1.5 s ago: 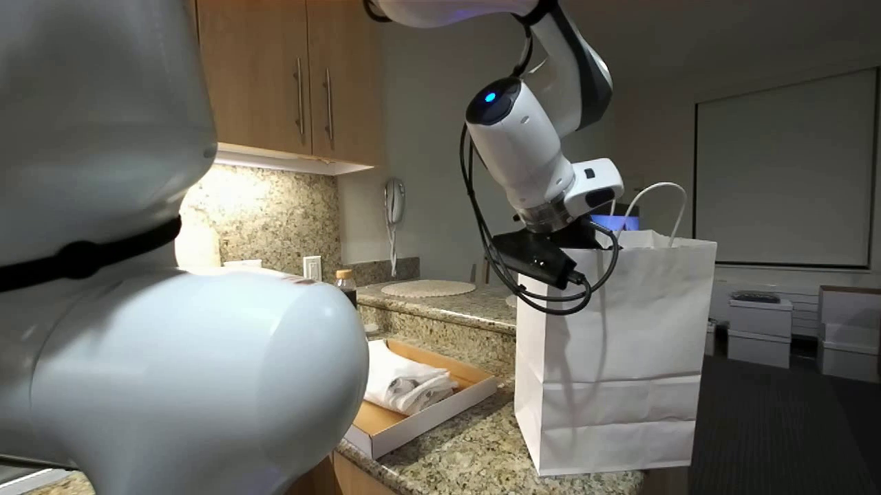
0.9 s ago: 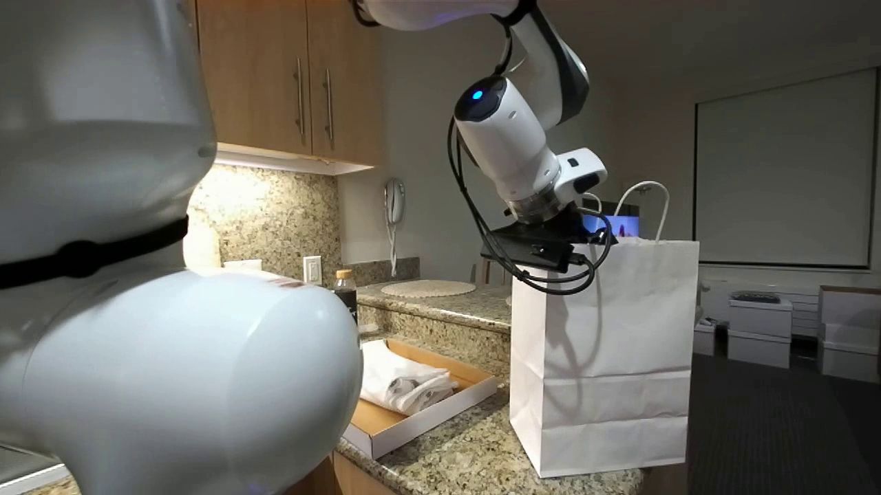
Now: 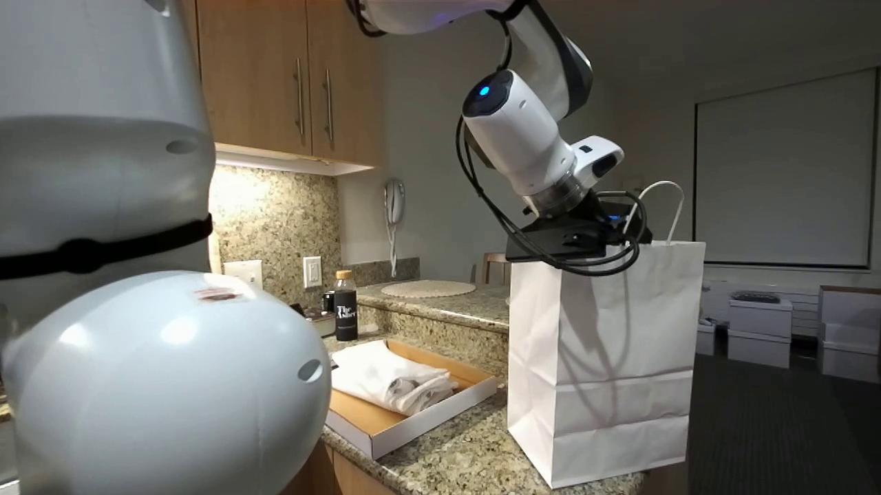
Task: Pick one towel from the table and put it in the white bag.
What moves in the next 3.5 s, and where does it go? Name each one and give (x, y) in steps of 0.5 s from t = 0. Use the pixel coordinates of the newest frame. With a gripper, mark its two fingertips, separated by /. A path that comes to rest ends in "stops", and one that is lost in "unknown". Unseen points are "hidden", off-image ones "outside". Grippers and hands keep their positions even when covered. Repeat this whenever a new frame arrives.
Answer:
gripper: (639, 263)/(586, 265) (635, 258)/(583, 261) (608, 192)/(557, 201) (580, 187)/(532, 195) (585, 129)/(536, 143) (527, 135)/(483, 151) (474, 155)/(436, 176) (469, 230)/(430, 251)

